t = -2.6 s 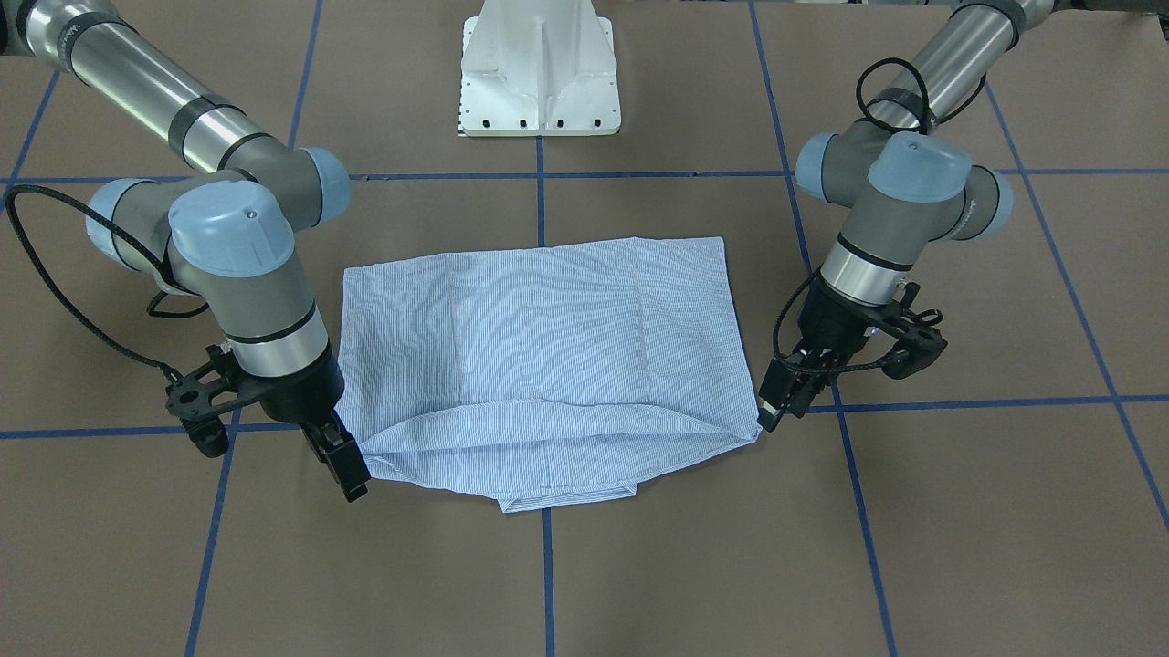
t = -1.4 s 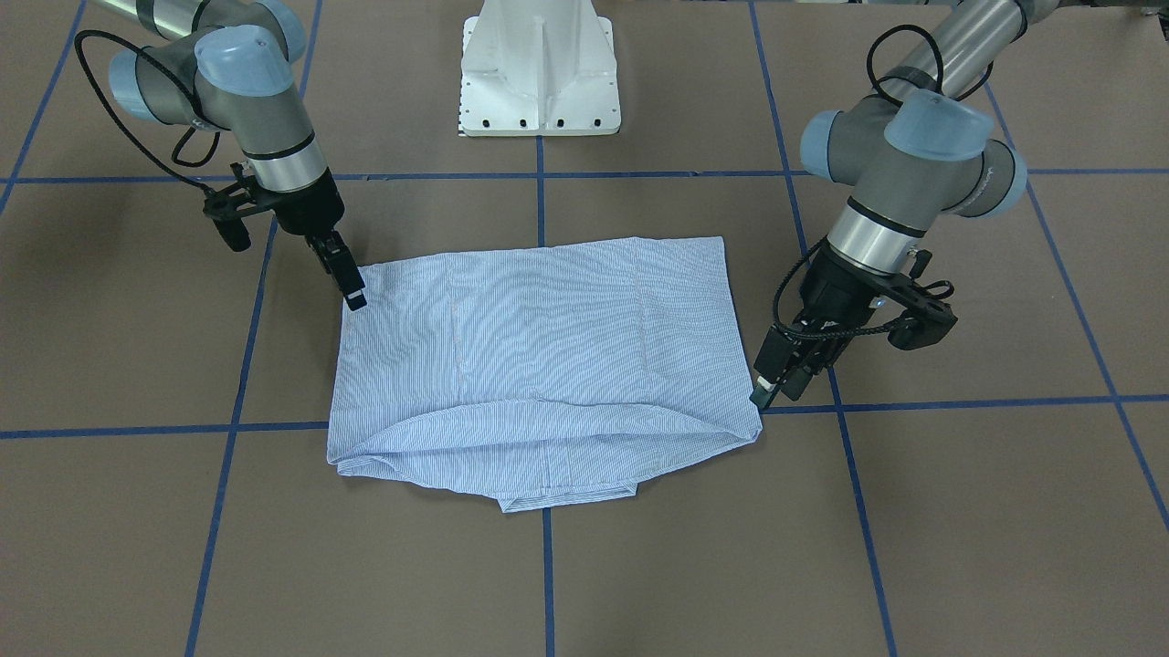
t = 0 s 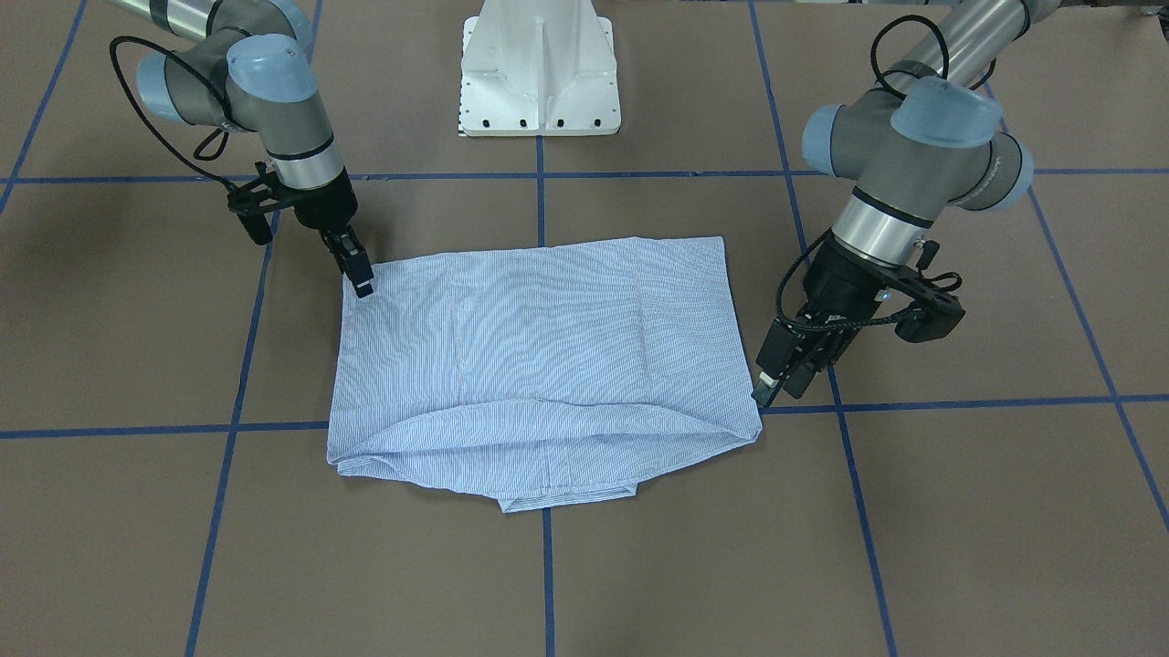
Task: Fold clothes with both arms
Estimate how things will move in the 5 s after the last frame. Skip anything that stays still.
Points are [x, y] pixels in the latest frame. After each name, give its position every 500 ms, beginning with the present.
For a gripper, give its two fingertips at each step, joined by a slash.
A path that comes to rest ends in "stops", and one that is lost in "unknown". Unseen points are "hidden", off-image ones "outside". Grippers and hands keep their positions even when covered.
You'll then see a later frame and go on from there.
light blue striped shirt: [544, 367] [544, 367] [540, 353] [526, 314] [513, 275] [508, 259] stops
robot's left gripper: [790, 395]/[760, 402] [788, 392]/[758, 399] [777, 382]/[748, 386] [770, 344]/[740, 343] [766, 317]/[734, 316] [769, 285]/[739, 292] [715, 250]/[687, 259] [741, 237]/[712, 236] [732, 240]/[706, 235] [720, 249]/[694, 243] [720, 251]/[697, 246]
robot's right gripper: [366, 296]/[349, 272] [361, 287]/[358, 284] [365, 257]/[365, 256] [407, 138]/[407, 137] [414, 91]/[395, 82] [432, 123]/[398, 107] [438, 215]/[406, 195] [438, 235]/[404, 215] [429, 243]/[393, 223] [421, 249]/[385, 230] [420, 249]/[384, 230]

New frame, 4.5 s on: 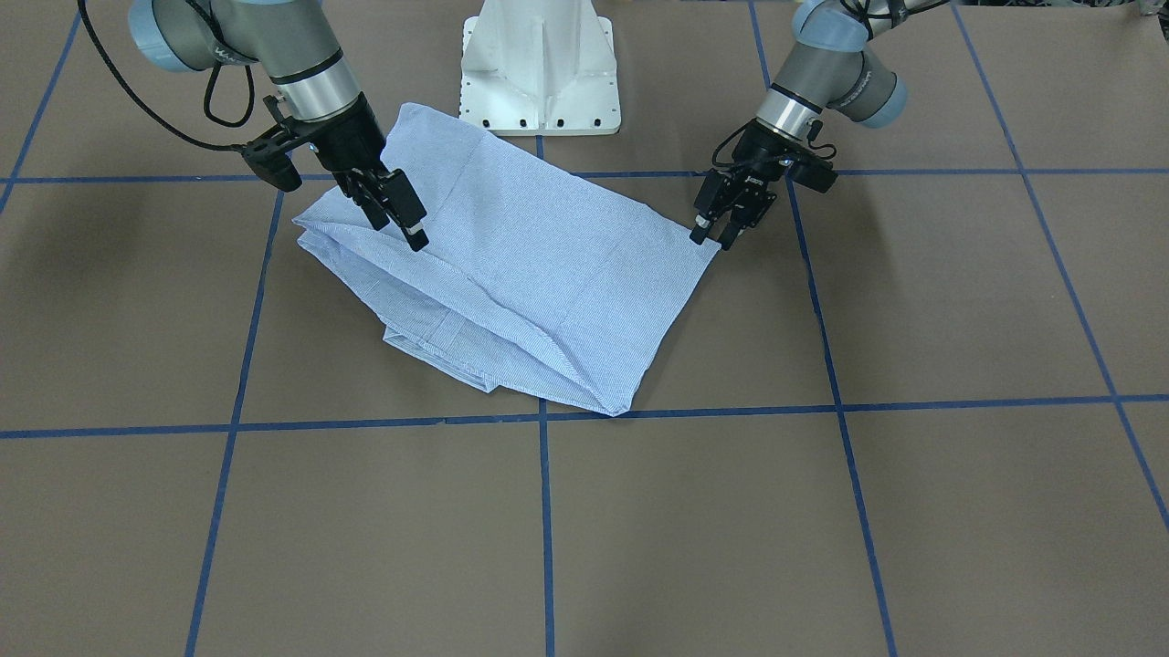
light blue striped shirt: [508, 259] [508, 259] [508, 259] [516, 280] [530, 320] [545, 358] [549, 363] [553, 368] stops
robot's left gripper: [720, 249]/[695, 244] [720, 252]/[697, 246] [707, 251]/[707, 251] [693, 265]/[692, 265] [684, 375]/[684, 375] [718, 475]/[717, 475] [710, 516]/[706, 516] [743, 478]/[699, 471] [791, 377]/[748, 365] [796, 366]/[753, 353] [798, 366]/[755, 353]
robot's right gripper: [421, 249]/[385, 230] [420, 249]/[384, 230] [416, 251]/[380, 231] [414, 251]/[378, 231] [409, 252]/[374, 232] [407, 253]/[372, 232] [406, 254]/[371, 233] [452, 245]/[413, 227] [479, 226]/[423, 216] [478, 223]/[418, 220] [487, 233]/[427, 232]

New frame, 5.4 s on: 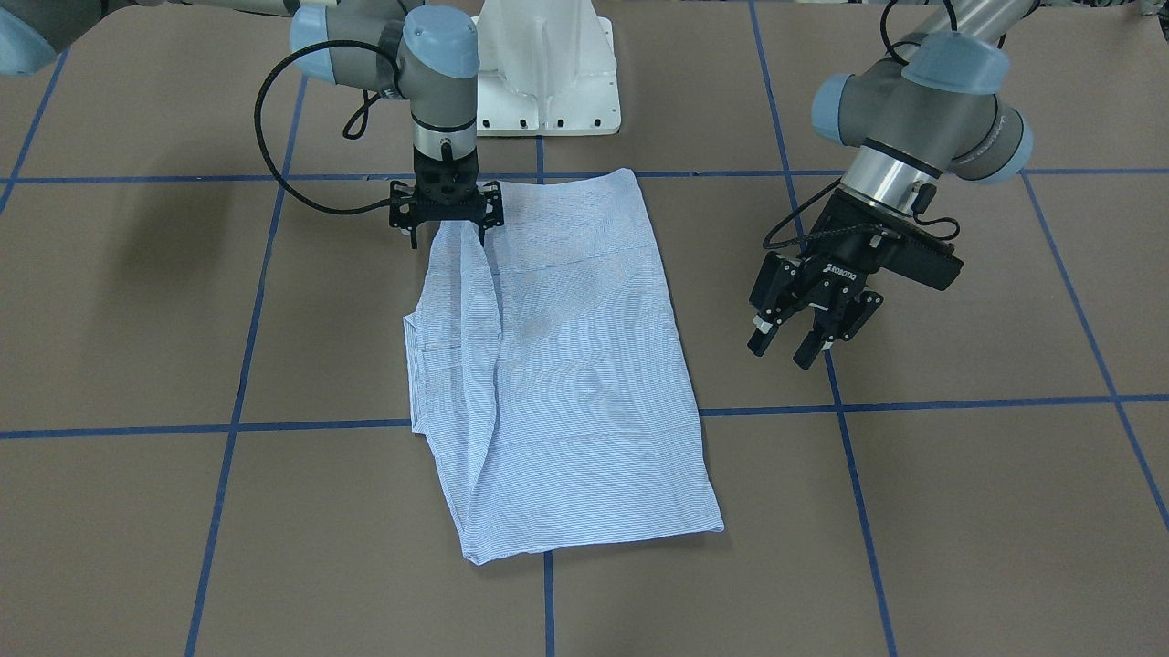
robot's left gripper: [798, 365]/[755, 353] [796, 360]/[753, 346] [796, 357]/[753, 343] [796, 354]/[753, 340] [796, 351]/[753, 336] [796, 350]/[752, 335] [796, 348]/[753, 332] [800, 343]/[757, 327] [802, 341]/[759, 326] [792, 332]/[752, 319] [726, 274]/[697, 267]
robot's right gripper: [478, 246]/[418, 247] [429, 273]/[366, 276] [422, 260]/[358, 258] [462, 244]/[411, 224] [476, 228]/[440, 204] [472, 229]/[442, 207] [470, 230]/[448, 213] [471, 231]/[451, 215] [465, 227]/[461, 224] [466, 222]/[464, 221] [468, 201]/[467, 200]

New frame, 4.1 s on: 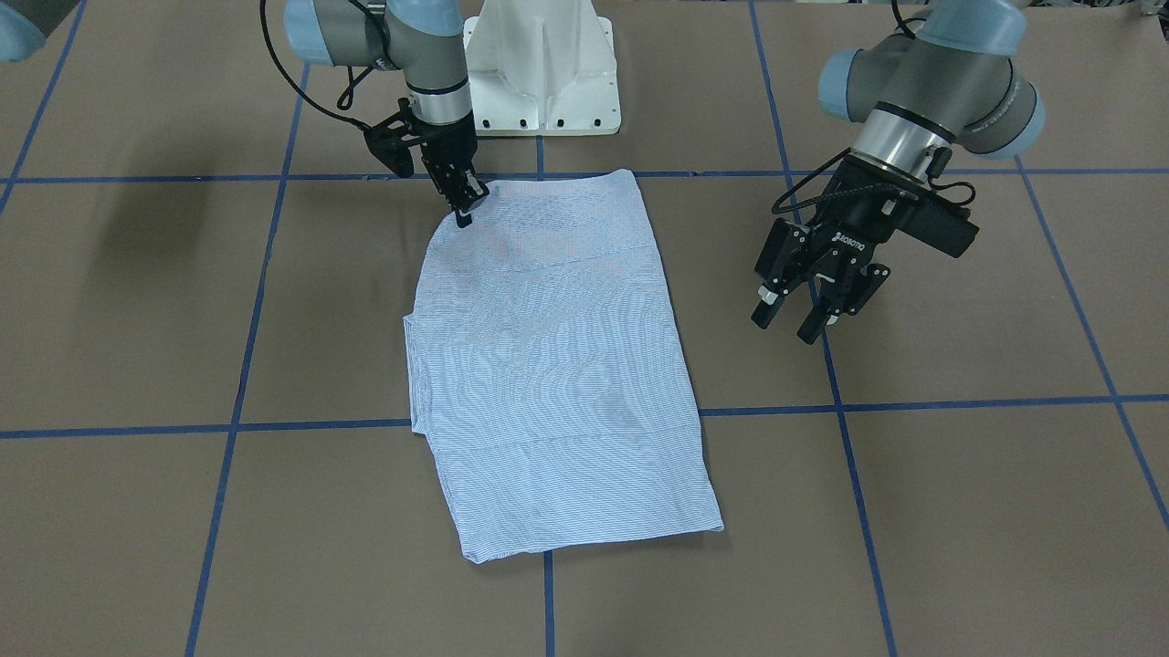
light blue striped shirt: [557, 372] [552, 362] [548, 352] [546, 347] [545, 343] [544, 341] [544, 338] [544, 332] [544, 326] [541, 298] [536, 257]
robot's left gripper: [802, 341]/[759, 326] [782, 324]/[746, 313] [713, 252]/[686, 246] [674, 187]/[652, 187] [653, 164]/[630, 167] [640, 165]/[619, 168] [629, 162]/[616, 164] [623, 165]/[622, 165] [616, 152]/[615, 152] [599, 100]/[599, 100] [603, 48]/[603, 48]
robot's right gripper: [464, 226]/[463, 225] [467, 218]/[465, 217] [465, 197]/[463, 196] [460, 192]/[459, 190] [462, 190]/[460, 189] [461, 190]/[460, 189] [463, 190]/[461, 189] [462, 190]/[460, 189] [462, 188]/[461, 187] [459, 159]/[457, 158] [438, 110]/[437, 109]

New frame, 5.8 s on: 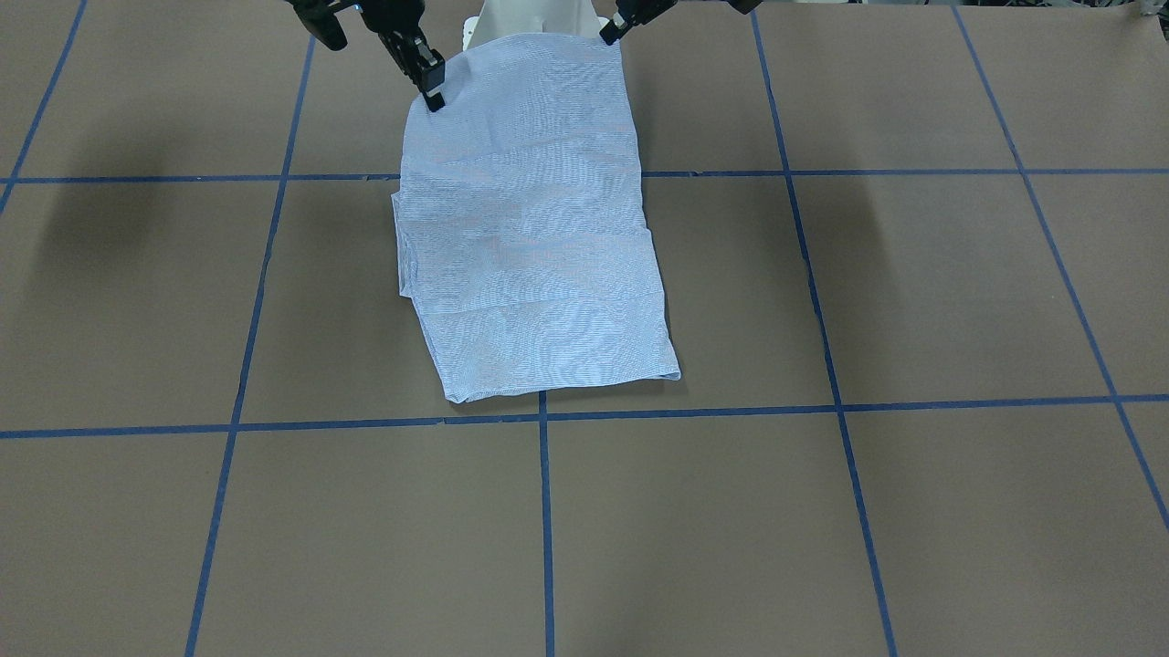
light blue striped shirt: [532, 224] [534, 253] [536, 281] [540, 300] [543, 310] [543, 319] [543, 326] [543, 330] [542, 331] [538, 345] [534, 360]
robot's left gripper: [605, 44]/[604, 44] [614, 118]/[614, 117] [618, 208]/[618, 208] [640, 301]/[640, 301] [661, 332]/[661, 332] [671, 369]/[671, 370] [710, 393]/[686, 402] [729, 396]/[703, 404] [755, 398]/[728, 405] [772, 393]/[746, 399] [789, 398]/[760, 402]
robot's right gripper: [439, 111]/[437, 110] [449, 180]/[447, 178] [450, 238]/[448, 237] [454, 289]/[452, 287] [474, 349]/[472, 347] [474, 379]/[471, 377] [495, 418]/[459, 387] [523, 397]/[474, 361] [508, 388]/[489, 375] [477, 465]/[477, 465] [412, 503]/[412, 503]

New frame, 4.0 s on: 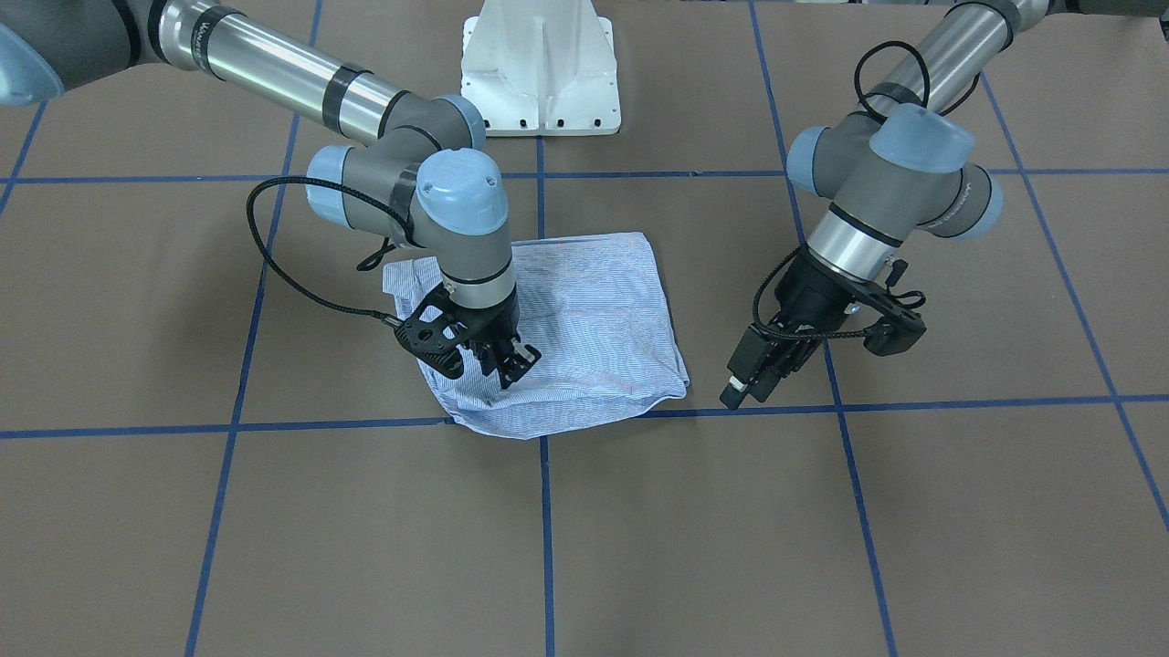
light blue striped shirt: [543, 330] [539, 345] [535, 360] [532, 370] stops
robot's left gripper: [754, 398]/[727, 405] [772, 393]/[745, 399] [788, 398]/[759, 402] [865, 401]/[828, 398] [1057, 391]/[1002, 375] outside/[1151, 332] outside outside outside outside outside
robot's right gripper: [509, 386]/[489, 373] [478, 463]/[478, 463] [415, 502]/[415, 502] [283, 511]/[283, 511] [61, 497]/[61, 497] outside outside outside outside outside outside

